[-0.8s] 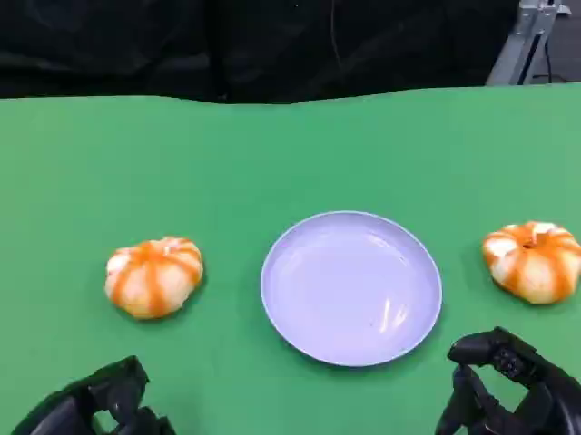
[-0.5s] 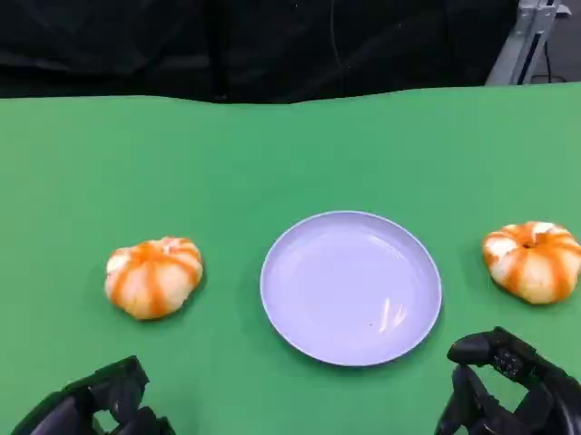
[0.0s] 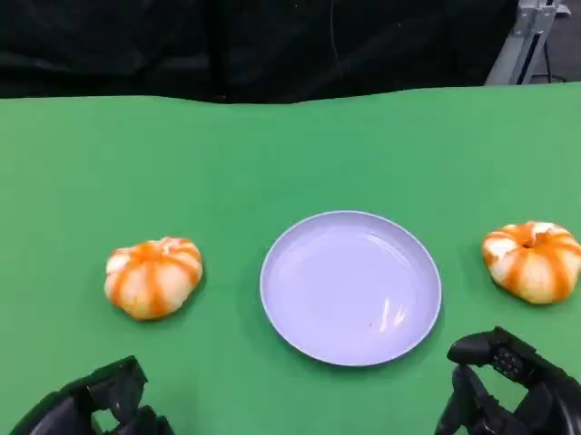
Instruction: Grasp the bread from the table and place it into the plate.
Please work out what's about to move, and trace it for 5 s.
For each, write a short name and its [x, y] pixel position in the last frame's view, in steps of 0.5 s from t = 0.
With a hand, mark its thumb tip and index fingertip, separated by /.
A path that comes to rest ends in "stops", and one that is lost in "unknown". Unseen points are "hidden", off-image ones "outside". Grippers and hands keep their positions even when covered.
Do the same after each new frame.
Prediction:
orange-striped bread roll: [153, 277] [153, 277] [153, 277] [153, 277] [153, 277] [153, 277] [153, 277] [159, 271] [169, 259] [207, 236] [270, 231]
left robot hand: [165, 423]/[142, 384] [163, 414]/[170, 365] [166, 361]/[178, 284] [166, 316]/[182, 220] [157, 308]/[172, 227] [161, 306]/[173, 234] [163, 305]/[169, 243] [168, 298]/[172, 241] [175, 287]/[179, 233] [207, 266]/[217, 210] [263, 266]/[281, 206]
right robot hand: [460, 367]/[449, 355] [459, 367]/[448, 355] [458, 364]/[446, 352] [456, 361]/[444, 349] [452, 362]/[440, 352] stops

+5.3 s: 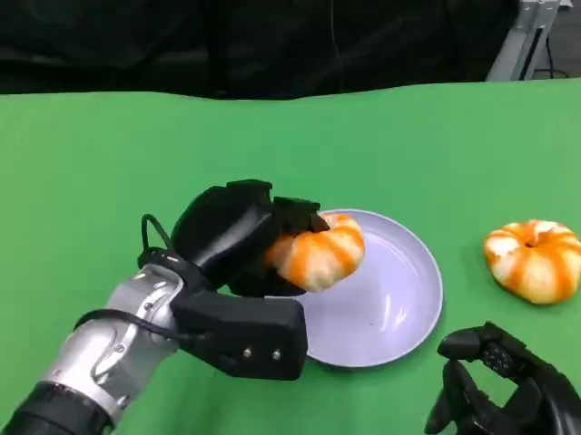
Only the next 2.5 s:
orange-striped bread roll: [313, 251] [338, 276] [327, 303] stops
left robot hand: [302, 289]/[328, 227] [325, 310]/[355, 255] [313, 324]/[357, 239] [296, 293]/[350, 241] [248, 312]/[254, 266] [190, 375]/[152, 338]

